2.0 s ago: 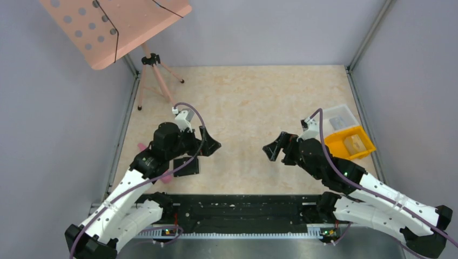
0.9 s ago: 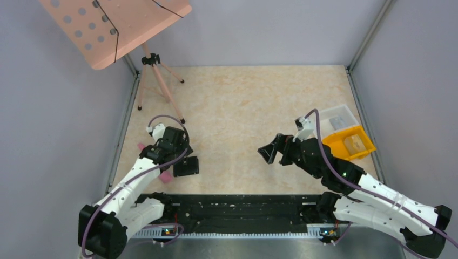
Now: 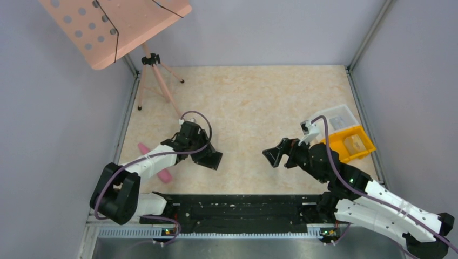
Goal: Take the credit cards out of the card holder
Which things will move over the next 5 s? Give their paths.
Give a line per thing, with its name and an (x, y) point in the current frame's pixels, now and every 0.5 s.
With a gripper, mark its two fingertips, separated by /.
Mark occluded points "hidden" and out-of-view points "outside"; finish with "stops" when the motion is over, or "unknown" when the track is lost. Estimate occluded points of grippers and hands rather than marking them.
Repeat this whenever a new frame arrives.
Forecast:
black card holder: (209, 158) (234, 170) (234, 170) (234, 170) (233, 170) (234, 170) (239, 173) stops
robot's left gripper: (206, 156)/(215, 151) (229, 156)/(241, 153) (204, 149)/(217, 146) (186, 154)/(200, 149) (187, 160)/(200, 155) (198, 168)/(209, 162) (204, 172)/(214, 166) stops
robot's right gripper: (263, 151)/(280, 148) (265, 152)/(283, 150) (248, 167)/(264, 165) (232, 166)/(244, 164) (233, 168)/(242, 166) (237, 167)/(239, 167) (243, 170)/(250, 168) (241, 167)/(246, 165) (242, 168)/(246, 166) (242, 170)/(246, 168) (244, 172)/(248, 170)

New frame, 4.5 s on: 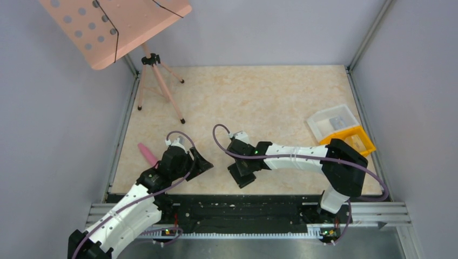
black card holder: (241, 173) (241, 173) (241, 173) (241, 173) (239, 174) (232, 175) (238, 167) (238, 165) (240, 164) (244, 165) (245, 165)
robot's left gripper: (202, 171)/(212, 165) (203, 171)/(213, 165) (203, 173)/(213, 167) (204, 172)/(213, 166) (205, 173)/(214, 167) (207, 175)/(217, 170) (211, 167)/(224, 160) (216, 164)/(228, 157) stops
robot's right gripper: (242, 171)/(247, 169) (244, 172)/(248, 170) (243, 172)/(248, 169) (242, 171)/(246, 169) (244, 170)/(244, 170) (241, 161)/(241, 161) (246, 157)/(246, 157) (246, 157)/(246, 157) (265, 161)/(265, 161) (272, 165)/(273, 166) (258, 154)/(261, 154)

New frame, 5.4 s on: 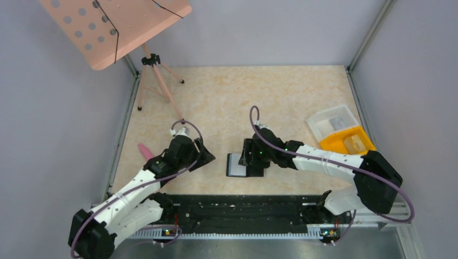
robot's left gripper: (204, 162)/(214, 157) (185, 156)/(195, 150) (182, 159)/(193, 153) (188, 162)/(198, 156) (194, 163)/(205, 158) (196, 163)/(206, 158) (194, 162)/(204, 157) (192, 162)/(202, 157) (193, 165)/(204, 160) (205, 165)/(215, 161) (217, 165)/(226, 161)
robot's right gripper: (239, 163)/(252, 163) (230, 163)/(246, 162) (232, 166)/(246, 165) (232, 168)/(244, 167) (238, 166)/(250, 166) (235, 167)/(251, 165) (235, 168)/(250, 166) (236, 166)/(247, 165) (243, 164)/(254, 162) (263, 167)/(274, 167) (252, 161)/(258, 160)

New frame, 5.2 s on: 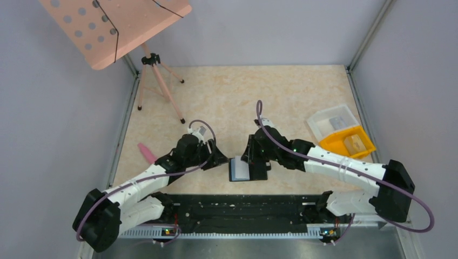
black card holder: (248, 170) (248, 170) (247, 169) (249, 169) (253, 169) (259, 169) stops
robot's left gripper: (221, 163)/(229, 160) (202, 159)/(212, 155) (194, 163)/(204, 158) (194, 164)/(204, 159) (198, 166)/(208, 161) (203, 165)/(212, 161) (211, 166)/(220, 162) (214, 167)/(223, 163) stops
robot's right gripper: (242, 158)/(246, 158) (236, 165)/(251, 164) (234, 168)/(250, 167) (236, 167)/(247, 166) (243, 167)/(254, 166) (249, 168)/(260, 166) (245, 169)/(260, 166) (248, 164)/(259, 163) stops

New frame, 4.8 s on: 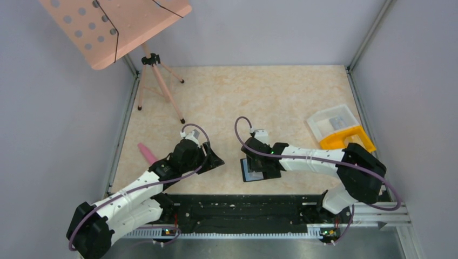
robot's left gripper: (214, 166)/(223, 162) (216, 166)/(226, 162) (228, 165)/(237, 162) (245, 166)/(251, 164) (255, 170)/(260, 169) (259, 170)/(264, 169) (248, 171)/(253, 170) (244, 171)/(250, 170) (245, 171)/(248, 171) stops
robot's right gripper: (251, 167)/(260, 166) (257, 165)/(265, 164) (271, 166)/(275, 166) (274, 171)/(278, 171) (271, 167)/(278, 168) (267, 162)/(271, 162) (265, 161)/(268, 161) (267, 168)/(270, 169) (262, 167)/(265, 167) (260, 168)/(263, 168) (257, 168)/(260, 168)

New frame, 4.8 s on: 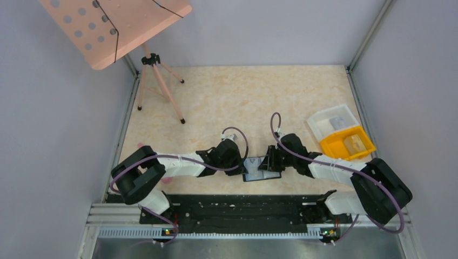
robot's right gripper: (259, 168)/(261, 168) (256, 168)/(258, 168) (253, 167)/(255, 167) (252, 168)/(252, 169) (256, 169)/(256, 169) (257, 168)/(257, 168) (257, 170)/(257, 170) (258, 172)/(258, 172) (261, 170)/(262, 170) (263, 170)/(263, 170) (269, 169)/(269, 169)

